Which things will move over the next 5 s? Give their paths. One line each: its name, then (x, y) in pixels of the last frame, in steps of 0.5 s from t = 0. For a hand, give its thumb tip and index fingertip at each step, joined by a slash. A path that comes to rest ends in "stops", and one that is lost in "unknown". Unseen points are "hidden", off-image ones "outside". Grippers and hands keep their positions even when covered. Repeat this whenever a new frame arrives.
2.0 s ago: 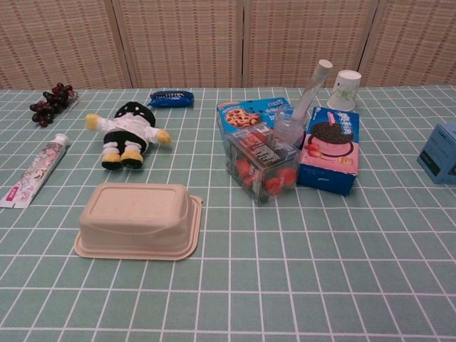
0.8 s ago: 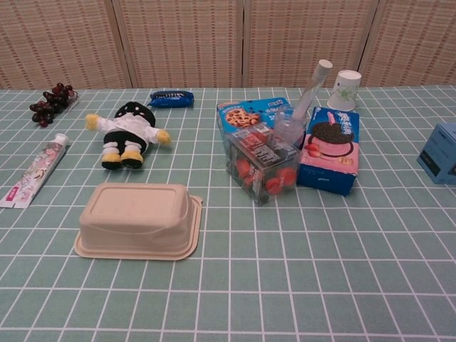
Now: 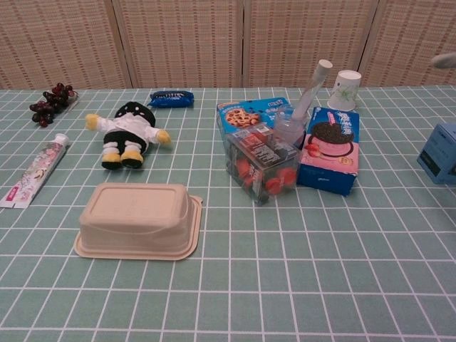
clear test tube with white stopper: (304, 105) (304, 105) (304, 105) (303, 105) (291, 106) stops
right robot hand: (455, 96)/(432, 62) (403, 116)/(361, 87) (373, 118)/(334, 90) (348, 120)/(311, 94) (333, 116)/(296, 90) (333, 110)/(296, 84) (355, 115)/(325, 67) (344, 122)/(331, 73) (307, 114)/(304, 82) (290, 113)/(289, 92) (280, 113)/(279, 95)

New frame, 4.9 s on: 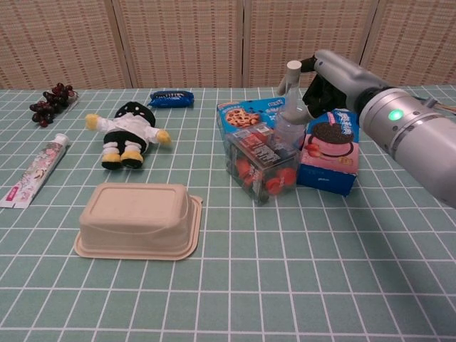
clear test tube with white stopper: (290, 105) (290, 105) (294, 109) (301, 108) (307, 96) (317, 74) (327, 53) (322, 55) (322, 85) (324, 99) (330, 101)
right robot hand: (281, 113)/(279, 93) (279, 113)/(279, 99) (280, 109)/(287, 103) (285, 101)/(297, 100) (290, 85)/(303, 85) (300, 56)/(315, 57) (308, 29)/(327, 29) (303, 28)/(324, 26) (297, 67)/(320, 63) (295, 84)/(318, 80) (301, 85)/(324, 81)

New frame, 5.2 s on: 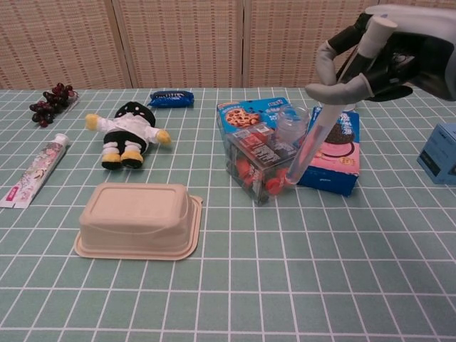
clear test tube with white stopper: (335, 103) (328, 87) (343, 95) (332, 89) (341, 100) (339, 114) (336, 122) (340, 99) (338, 63) (341, 36) (333, 44)
right robot hand: (306, 88)/(330, 85) (302, 66)/(325, 63) (312, 82)/(336, 79) (304, 71)/(328, 67) (311, 85)/(334, 81) (308, 103)/(331, 98) (306, 111)/(329, 106) (311, 86)/(334, 82) (316, 39)/(338, 36) (325, 6)/(346, 3) (318, 19)/(336, 17)

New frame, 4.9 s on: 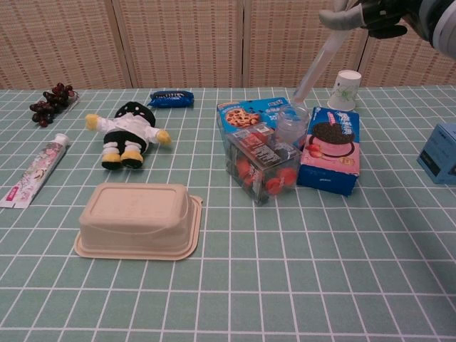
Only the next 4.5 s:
clear test tube with white stopper: (335, 40) (328, 61) (318, 74) (307, 91) (303, 95) (301, 105) stops
right robot hand: (319, 15)/(338, 13) (313, 37)/(330, 34) (304, 56)/(319, 54) (292, 77)/(306, 75) (286, 82)/(300, 81) (285, 91)/(286, 76) (297, 90)/(302, 49) (361, 97)/(362, 27) outside outside

